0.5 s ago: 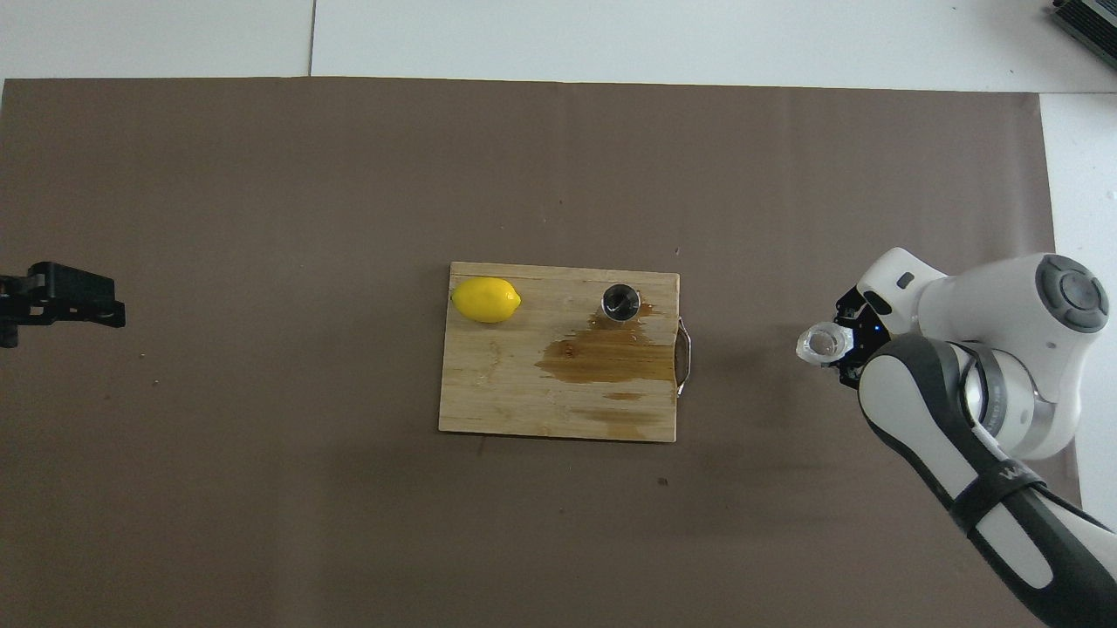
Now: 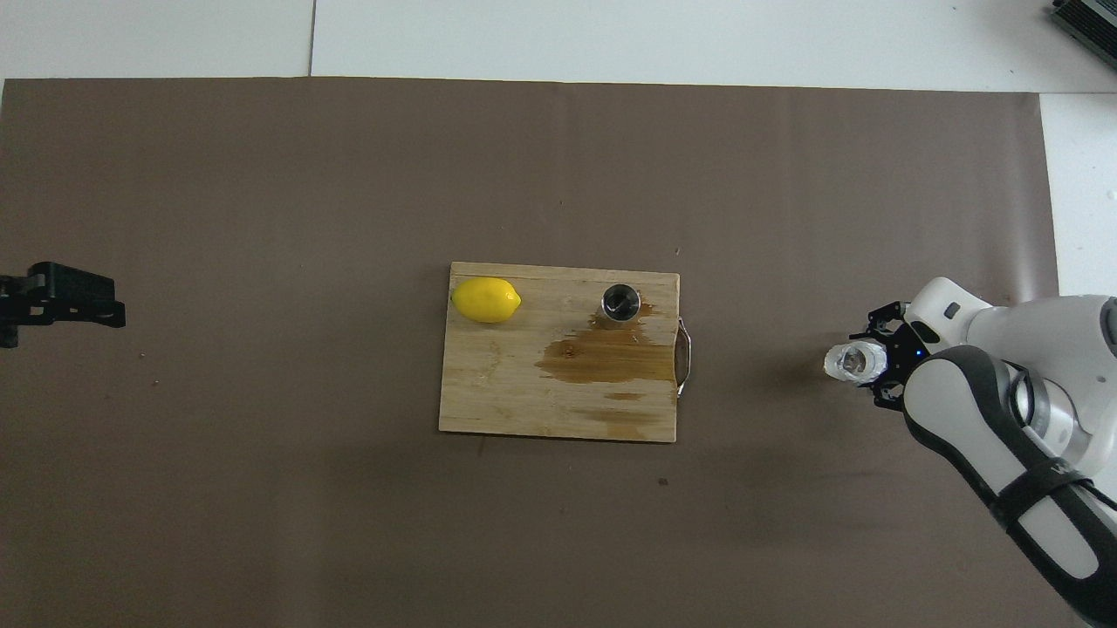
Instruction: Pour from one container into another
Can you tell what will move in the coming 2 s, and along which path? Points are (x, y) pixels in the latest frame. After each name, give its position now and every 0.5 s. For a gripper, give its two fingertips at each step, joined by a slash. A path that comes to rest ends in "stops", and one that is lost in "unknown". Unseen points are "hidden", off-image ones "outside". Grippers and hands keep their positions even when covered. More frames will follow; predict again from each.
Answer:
robot's right gripper: (860, 339)/(863, 380) (900, 264)/(888, 330) (942, 238)/(888, 284) (968, 261)/(886, 261) (1037, 276)/(940, 265)

